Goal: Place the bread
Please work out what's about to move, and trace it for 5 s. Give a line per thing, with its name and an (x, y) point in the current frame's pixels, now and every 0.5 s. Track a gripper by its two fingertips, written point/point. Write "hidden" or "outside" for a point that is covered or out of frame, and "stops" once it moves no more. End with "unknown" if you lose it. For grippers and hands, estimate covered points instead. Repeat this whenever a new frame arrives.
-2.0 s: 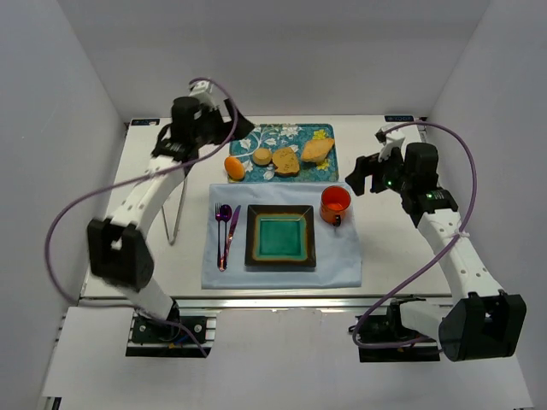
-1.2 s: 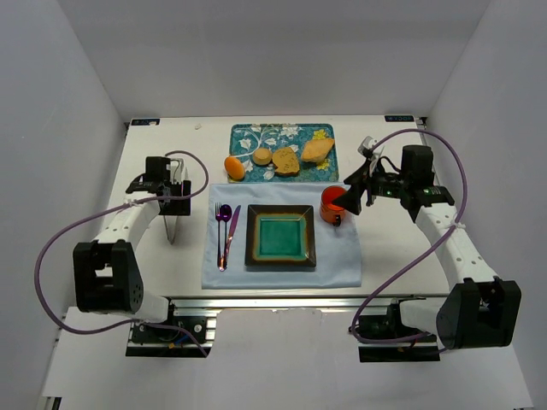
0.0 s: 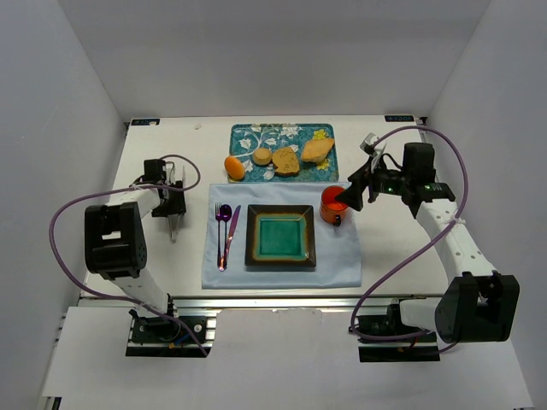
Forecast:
metal tongs: (175, 202) (172, 201) (205, 168) (238, 159) (240, 153) (243, 155) (245, 158) (242, 160) (237, 157) (237, 193) (243, 231)
small round bun: (262, 156) (262, 156) (262, 156) (262, 156) (262, 156) (262, 156) (264, 154) (264, 154) (261, 145) (270, 180) (280, 227)
robot's left gripper: (167, 215)/(182, 213) (175, 212)/(178, 211) (208, 177)/(213, 175) (232, 167)/(240, 165) (233, 163)/(243, 161) (233, 166)/(244, 165) (236, 170)/(246, 168) (237, 169)/(243, 168) (238, 166)/(240, 165) (233, 199)/(235, 199) (236, 240)/(243, 240)

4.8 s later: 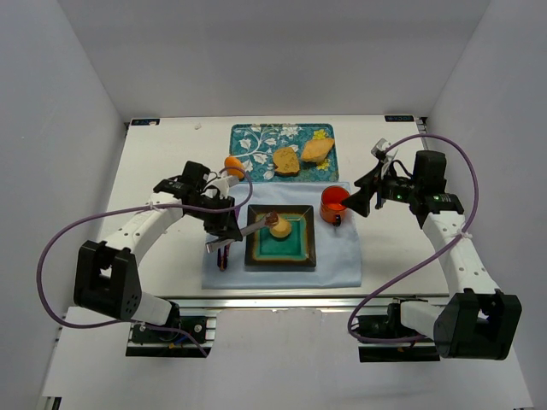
metal tongs: (243, 232) (243, 228) (250, 190) (267, 167) (277, 153) (278, 154) (283, 159) (282, 163) (281, 165) (276, 162) (258, 173)
oblong bread piece: (317, 150) (317, 150) (317, 150) (317, 150) (317, 150) (317, 150) (317, 150) (318, 151) (319, 152) (316, 145) (304, 155)
robot's left gripper: (239, 238)/(242, 238) (233, 235)/(242, 235) (244, 198)/(250, 198) (266, 164)/(272, 162) (269, 161)/(277, 158) (268, 163)/(276, 160) (273, 168)/(282, 166) (272, 174)/(280, 171) (273, 174)/(280, 172) (277, 171)/(280, 170) (253, 176)/(256, 175)

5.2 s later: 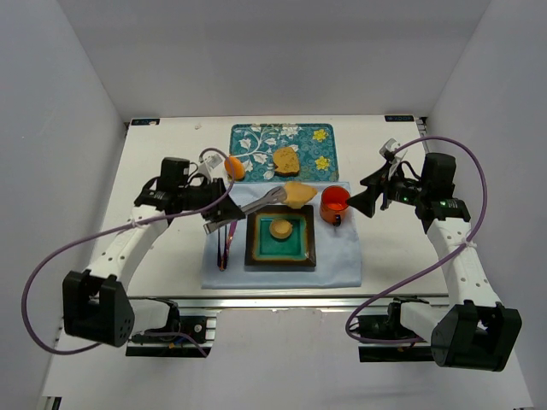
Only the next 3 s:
metal tongs: (247, 209) (237, 240) (234, 262) (230, 256) (210, 232) (172, 210) (153, 199)
oblong bread piece: (297, 195) (292, 223) (291, 244) stops
robot's left gripper: (242, 216)/(245, 215) (233, 248)/(235, 247) (227, 271)/(233, 270) (219, 264)/(230, 261) (207, 236)/(210, 235) (160, 214)/(164, 213) (156, 214)/(172, 212)

